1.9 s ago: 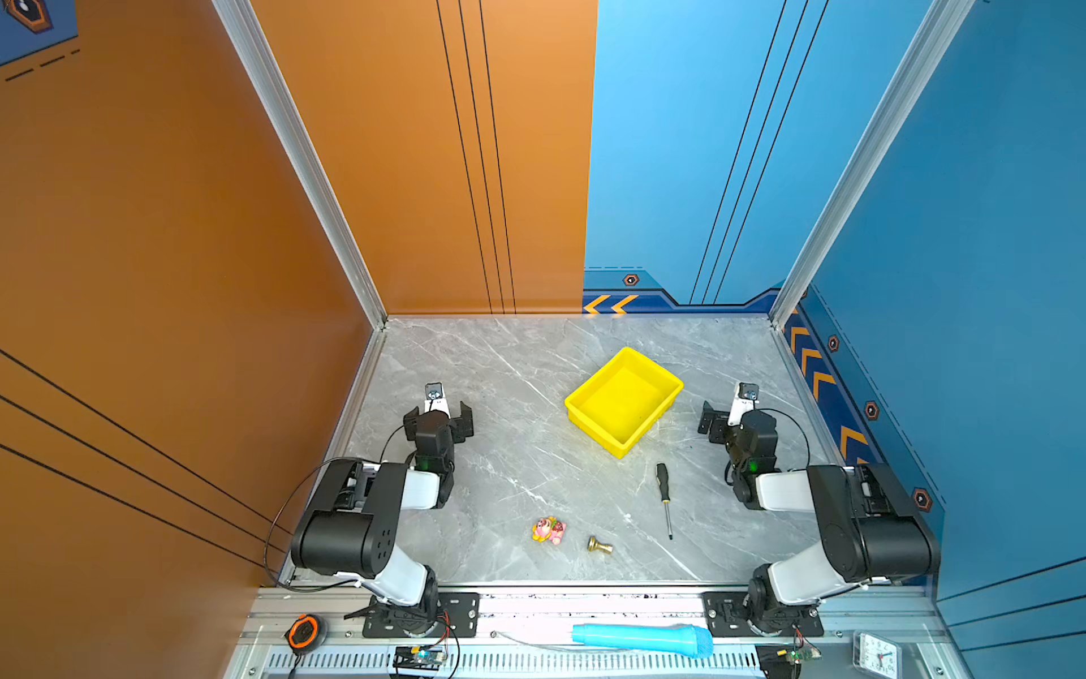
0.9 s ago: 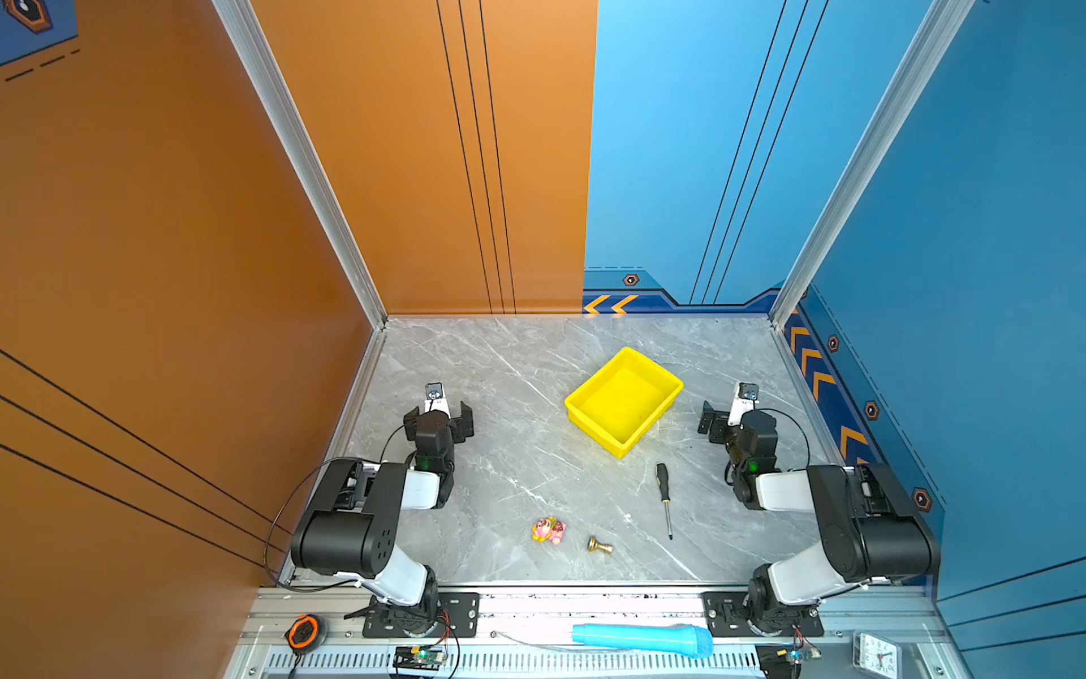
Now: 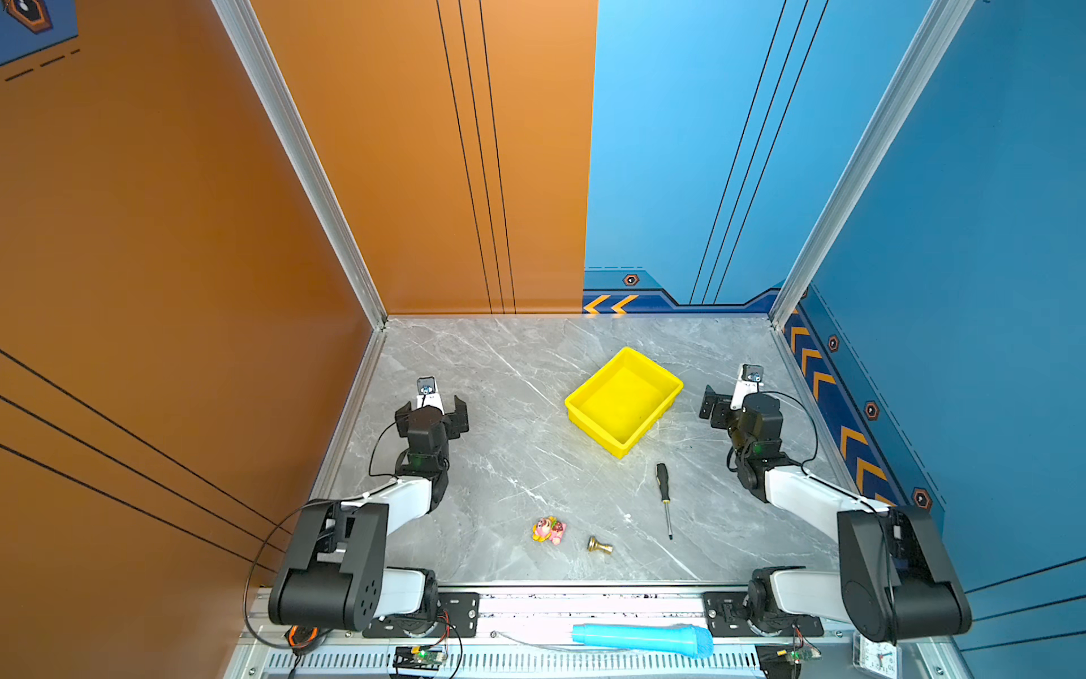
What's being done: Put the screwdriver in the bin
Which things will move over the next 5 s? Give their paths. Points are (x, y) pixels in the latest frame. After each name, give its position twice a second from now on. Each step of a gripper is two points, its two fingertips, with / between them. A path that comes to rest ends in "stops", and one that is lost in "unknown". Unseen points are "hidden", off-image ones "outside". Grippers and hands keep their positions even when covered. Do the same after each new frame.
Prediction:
black-handled screwdriver: (665, 497) (665, 497) (665, 497) (665, 497) (665, 497) (665, 497) (676, 472) (658, 409) (635, 399) (623, 402) (623, 404)
robot's left gripper: (412, 404)/(455, 399) (412, 407)/(456, 397) (461, 424)/(502, 423) (490, 422)/(528, 429) (561, 440)/(589, 469) (574, 447)/(601, 479) (572, 435)/(601, 467) (562, 426)/(594, 457) (555, 426)/(588, 455) (551, 424)/(584, 452) (546, 423)/(580, 451)
robot's right gripper: (708, 388)/(751, 393) (704, 398)/(747, 409) (666, 458)/(710, 463) (655, 479)/(688, 483) (656, 478)/(670, 481) (662, 480)/(671, 481) (675, 452)/(685, 455) (661, 386)/(669, 391) (638, 375)/(646, 379) (627, 390)/(634, 394) (626, 390)/(633, 394)

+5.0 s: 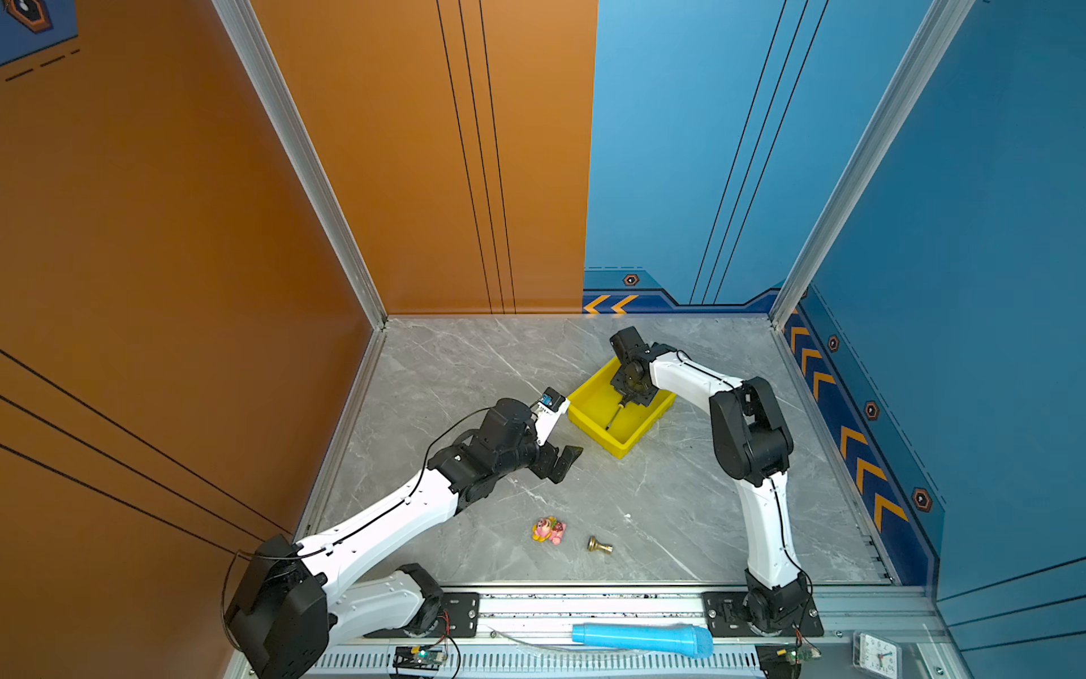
robot's left gripper: (546, 423)/(580, 451) (539, 420)/(574, 446) (532, 423)/(567, 449) (525, 424)/(561, 449) (519, 428)/(556, 452) (489, 424)/(531, 444) (397, 444)/(449, 440) (377, 465)/(427, 455) (385, 461)/(432, 452) (395, 447)/(440, 439) (399, 435)/(443, 426)
robot's right gripper: (626, 390)/(633, 394) (623, 387)/(638, 396) (625, 354)/(647, 366) (634, 366)/(666, 375) (634, 378)/(673, 380) (663, 380)/(710, 376) (736, 404)/(787, 413) (732, 440)/(782, 445) (716, 447)/(763, 449) (708, 434)/(752, 435) (703, 409)/(745, 412)

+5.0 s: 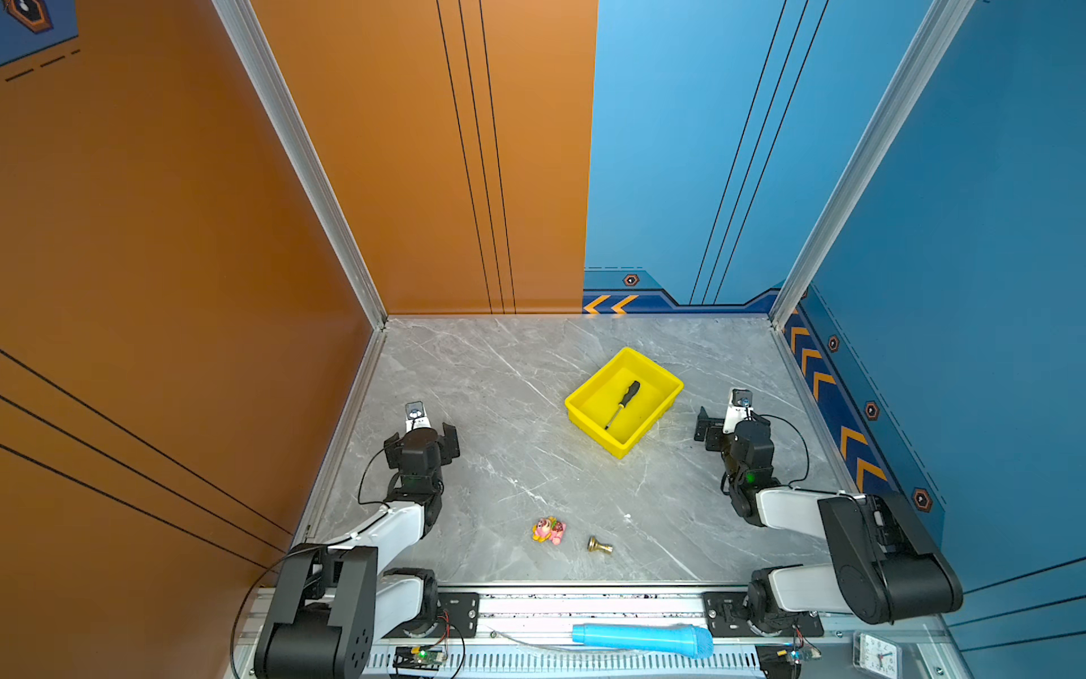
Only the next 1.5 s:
robot's left gripper: (399, 435)/(443, 426) (413, 417)/(455, 411) stops

